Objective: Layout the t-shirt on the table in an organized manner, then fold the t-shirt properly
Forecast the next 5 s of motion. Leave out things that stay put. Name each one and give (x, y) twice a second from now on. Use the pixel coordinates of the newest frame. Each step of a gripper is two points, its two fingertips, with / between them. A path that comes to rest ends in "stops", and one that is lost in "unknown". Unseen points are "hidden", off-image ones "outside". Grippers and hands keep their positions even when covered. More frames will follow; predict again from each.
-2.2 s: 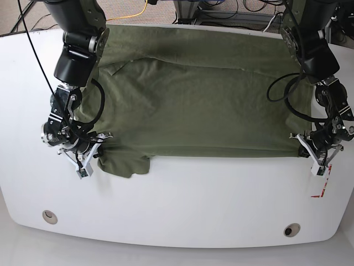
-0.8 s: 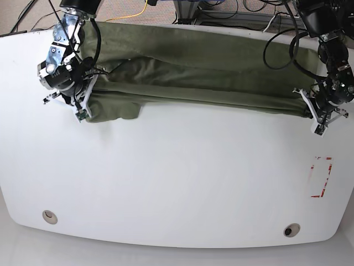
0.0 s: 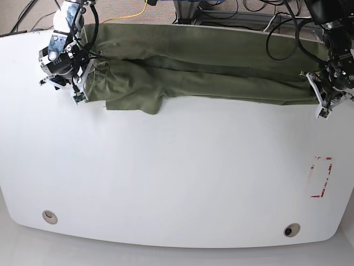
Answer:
robot's left gripper: (316, 103)/(311, 100) (321, 98)/(309, 91) (330, 117)/(314, 108) (334, 130)/(318, 121) (335, 130)/(319, 121) (335, 130)/(319, 121) (334, 129)/(318, 121) (334, 129)/(318, 120) (331, 128)/(315, 119) (327, 126)/(311, 118) (313, 126)/(298, 116)
robot's right gripper: (85, 76)/(75, 80) (90, 73)/(64, 83) (102, 104)/(76, 112) (115, 103)/(92, 108) (128, 106)/(105, 112) (132, 106)/(109, 112) (141, 106)/(121, 113) (133, 107)/(132, 108) (147, 106)/(146, 106) (157, 74)/(156, 74) (163, 53)/(163, 54)

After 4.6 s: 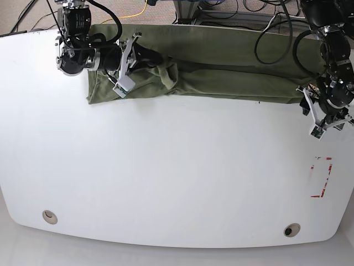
olive green t-shirt: (200, 63) (200, 63) (200, 63) (200, 63) (200, 63) (198, 68) (191, 79) (185, 90) (181, 96) stops
robot's left gripper: (324, 126)/(308, 117) (312, 125)/(296, 116) (312, 121)/(296, 111) (305, 98)/(290, 88) (304, 77)/(303, 77) (288, 80)/(286, 79) (267, 95)/(266, 94) (274, 101)/(268, 95) (294, 112)/(286, 106) (319, 120)/(305, 115) (312, 120)/(299, 117)
robot's right gripper: (159, 67)/(158, 68) (165, 51)/(164, 52) (169, 28)/(157, 50) (150, 55)/(141, 65) (136, 59)/(134, 60) (128, 70)/(126, 71) (113, 91)/(111, 91) (99, 97)/(98, 98) stops

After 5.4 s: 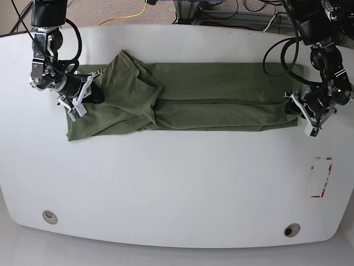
olive green t-shirt: (181, 96) (183, 97) (186, 94) (186, 94) (188, 92) stops
robot's left gripper: (300, 119)/(288, 116) (300, 114)/(298, 114) (309, 116)/(307, 115) (311, 116)/(309, 115) (321, 111)/(308, 101) (342, 112)/(328, 107) (341, 103)/(327, 99) (325, 127)/(312, 124) (317, 132)/(304, 131) (317, 126)/(304, 124) (307, 124)/(294, 122)

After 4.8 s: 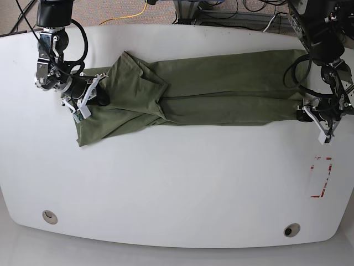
olive green t-shirt: (189, 93) (189, 93) (189, 91) (190, 90) (190, 86) (192, 81) (192, 80) (192, 79) (190, 79) (187, 79) (184, 83)
robot's left gripper: (312, 122)/(299, 121) (296, 125)/(294, 125) (302, 119)/(301, 119) (309, 116)/(309, 116) (311, 100)/(310, 100) (320, 86)/(319, 86) (326, 82)/(315, 76) (329, 78)/(317, 71) (307, 84)/(295, 78) (295, 82)/(286, 77) (290, 84)/(282, 79)
robot's right gripper: (107, 99)/(105, 100) (107, 99)/(105, 100) (107, 99)/(105, 100) (107, 100)/(105, 101) (107, 100)/(105, 101) (111, 100)/(109, 101) (111, 100)/(109, 101) (111, 100)/(109, 101) (114, 92)/(105, 98) (125, 99)/(109, 110) (138, 93)/(123, 102)

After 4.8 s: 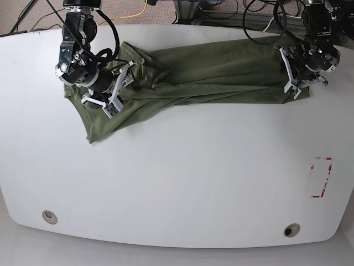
olive green t-shirt: (185, 79) (184, 93) (176, 91) (177, 90) stops
robot's left gripper: (290, 77)/(282, 72) (288, 99)/(281, 94) (280, 109)/(273, 104) (281, 107)/(274, 102) (281, 107)/(275, 101) (281, 106)/(275, 101) (281, 106)/(275, 101) (281, 106)/(275, 101) (281, 105)/(275, 99) stops
robot's right gripper: (136, 94)/(120, 105) (133, 98)/(123, 102) (119, 94)/(109, 99) (99, 120)/(88, 124) (92, 128)/(82, 131) (87, 133)/(70, 137) (91, 130)/(72, 132) (85, 130)/(82, 130) (72, 131)/(71, 130) (70, 126)/(67, 126) (73, 133)/(51, 134)

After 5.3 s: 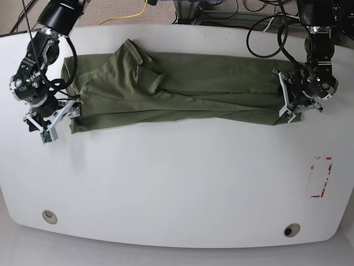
olive green t-shirt: (180, 88) (185, 87) (186, 87) (186, 87) (186, 87) (186, 87) (186, 87) (186, 87) (186, 86) (187, 87) (184, 89)
robot's left gripper: (285, 102)/(278, 97) (294, 108)/(287, 103) (308, 117)/(297, 110) (343, 112)/(328, 111) (328, 98)/(316, 100) (310, 103)/(298, 103) (303, 101)/(291, 100) (298, 98)/(291, 96) (292, 96)/(290, 96) (294, 92)/(292, 91) (297, 103)/(295, 102)
robot's right gripper: (77, 128)/(53, 133) (101, 107)/(77, 112) (103, 98)/(90, 99) (104, 96)/(90, 98) (104, 96)/(90, 98) (104, 96)/(90, 98) (104, 96)/(90, 98) (104, 96)/(90, 98) (103, 95)/(90, 96) (99, 97)/(98, 97) (101, 99)/(100, 99)

